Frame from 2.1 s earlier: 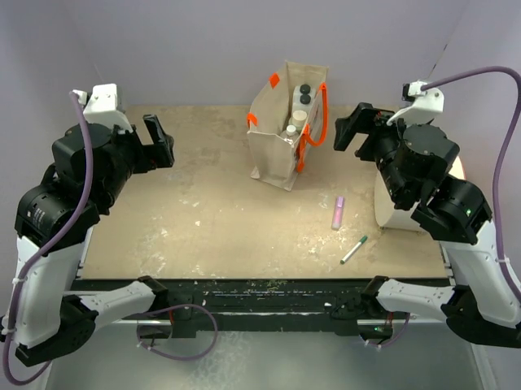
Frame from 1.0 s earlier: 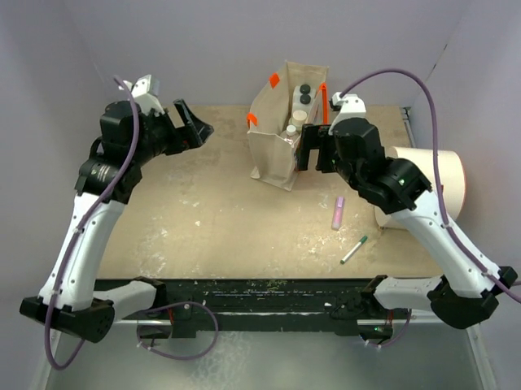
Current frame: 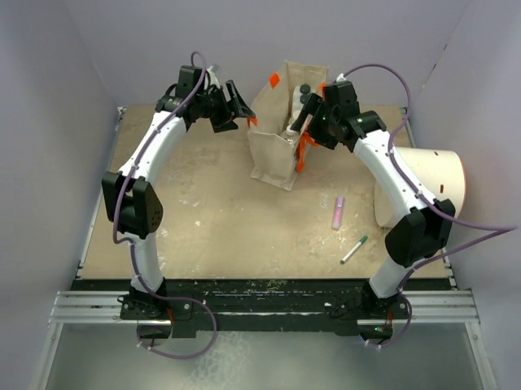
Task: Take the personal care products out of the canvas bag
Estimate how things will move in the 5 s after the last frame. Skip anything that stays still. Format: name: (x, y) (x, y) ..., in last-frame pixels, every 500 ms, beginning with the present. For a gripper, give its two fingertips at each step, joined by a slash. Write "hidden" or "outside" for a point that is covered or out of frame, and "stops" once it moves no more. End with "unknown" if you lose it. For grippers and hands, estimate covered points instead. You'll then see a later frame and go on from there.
canvas bag with orange handles: (286, 128) (287, 127) (284, 136) (274, 158) (263, 184) (263, 189) stops
cream bottle with lettering: hidden hidden (275, 167) (266, 193) (257, 224) stops
shiny silver bottle: (288, 143) (288, 143) (284, 152) (275, 176) (263, 206) (263, 208) (262, 209) (262, 209) hidden hidden hidden
green bottle with cream cap: (296, 130) (296, 130) (291, 138) (281, 160) (268, 186) (267, 189) (266, 190) (266, 190) hidden hidden hidden
white bottle with dark cap: (301, 115) (301, 115) (296, 123) (284, 144) (270, 169) (269, 171) (269, 172) (269, 172) hidden hidden (269, 172)
white bottle with dark cap: (301, 104) (301, 104) (296, 112) (283, 132) (267, 157) (267, 159) (267, 159) (267, 159) hidden (267, 159) (267, 159)
robot's left gripper: (238, 126)/(254, 115) (256, 141)/(266, 136) (265, 154)/(266, 154) (248, 194)/(249, 193) (246, 221)/(246, 221) (244, 236)/(244, 236) (243, 245)/(244, 245) stops
robot's right gripper: (292, 128)/(314, 140) (289, 150)/(294, 153) (291, 161)/(292, 161) (276, 197)/(276, 197) (277, 218)/(278, 218) (282, 234)/(284, 233) (285, 235)/(290, 233) (268, 191)/(280, 183) (244, 215)/(256, 203) (250, 224)/(263, 210) (251, 227)/(261, 215)

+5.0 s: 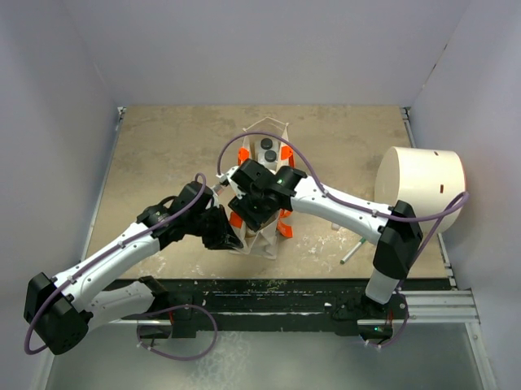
cream bottle with lettering: (256, 227) (256, 227) (256, 225) (257, 222) (259, 214) (267, 188) (301, 162) (325, 159) (325, 151) (323, 146) (322, 147)
robot's right gripper: (251, 227)/(261, 215) (252, 225)/(260, 216) (251, 224)/(260, 215) (252, 216)/(262, 207) (252, 204)/(263, 196) (266, 166)/(279, 162) (296, 139)/(310, 136) (319, 138)/(332, 137) (316, 129)/(327, 130) (316, 129)/(326, 130) (316, 134)/(326, 136)

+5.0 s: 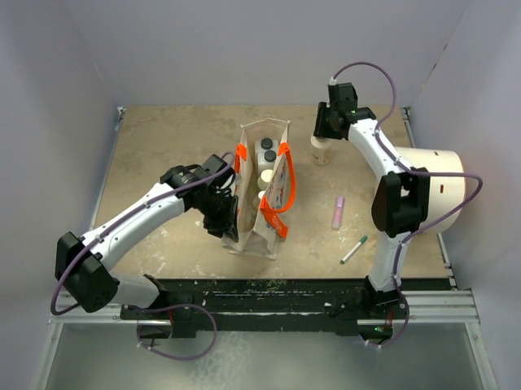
robot's left gripper: (231, 239)/(237, 239) (228, 237)/(234, 237) (228, 234)/(234, 234) (221, 229)/(234, 231) (219, 229)/(234, 231) (227, 235)/(241, 238) stops
robot's right gripper: (316, 134)/(326, 136) (325, 133)/(335, 135) (325, 134)/(343, 137) (314, 132)/(333, 134) (256, 198)/(267, 196) (266, 226)/(280, 223) (259, 206)/(276, 200) (251, 201)/(262, 192) (251, 201)/(258, 194) (253, 200)/(260, 194) (256, 199)/(264, 197)

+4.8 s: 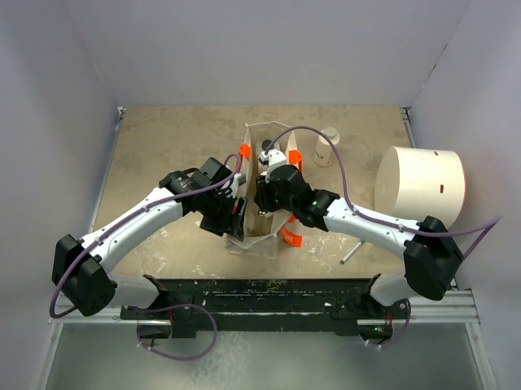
shiny silver bottle: (264, 213) (261, 210) (268, 199) (294, 151) (333, 149) (332, 162) (329, 166) stops
robot's left gripper: (224, 235)/(243, 239) (224, 235)/(243, 239) (223, 235)/(243, 239) (219, 234)/(239, 238) (217, 231)/(238, 236) (217, 230)/(238, 235) (215, 230)/(237, 236) (213, 227)/(237, 233) (218, 227)/(241, 234) stops
robot's right gripper: (255, 199)/(263, 196) (257, 193)/(266, 193) (271, 175)/(279, 179) (313, 124)/(319, 131) (342, 123)/(350, 126) (332, 141)/(340, 140) (326, 144)/(334, 143) (322, 138)/(349, 133) (305, 183)/(328, 177) (296, 169)/(317, 159) (257, 169)/(277, 162)

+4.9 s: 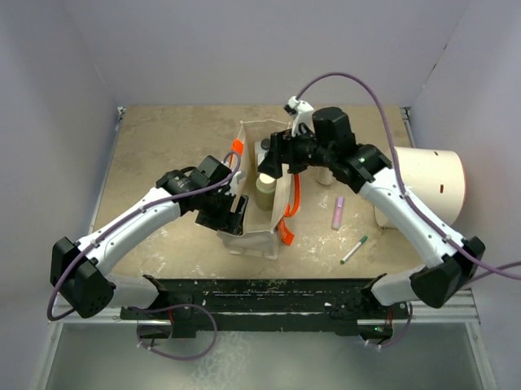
green bottle with cream cap: (266, 190) (266, 190) (266, 190) (268, 190) (268, 190) (262, 179) (278, 150) (319, 150) (325, 187) stops
robot's right gripper: (260, 167)/(279, 160) (252, 174)/(275, 170) (256, 180)/(283, 176) (258, 190)/(282, 185) (259, 193)/(279, 189) (253, 180)/(274, 178) (279, 146)/(292, 155) (318, 147)/(337, 153) (319, 188)/(341, 191) (316, 180)/(337, 182) (316, 183)/(337, 184)

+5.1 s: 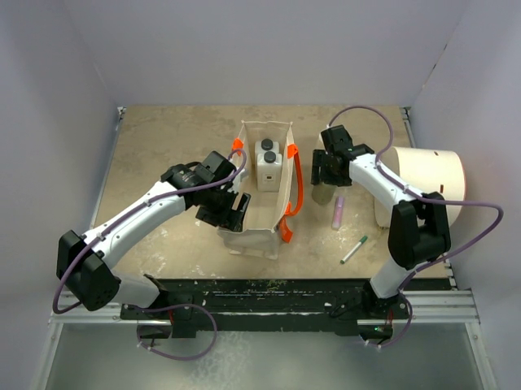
white bottle with dark cap: (269, 172) (269, 172) (269, 172) (269, 172) (269, 172) (269, 172) (269, 172) (269, 172) (269, 172) (269, 170) (269, 159)
robot's right gripper: (316, 183)/(337, 184) (317, 164)/(346, 167) (302, 154)/(330, 156) (256, 148)/(277, 148) (261, 158)/(285, 159) (259, 163)/(284, 164) (259, 166)/(283, 166) (259, 166)/(282, 166) (259, 166)/(282, 166) (259, 165)/(283, 165) (267, 149)/(291, 152)

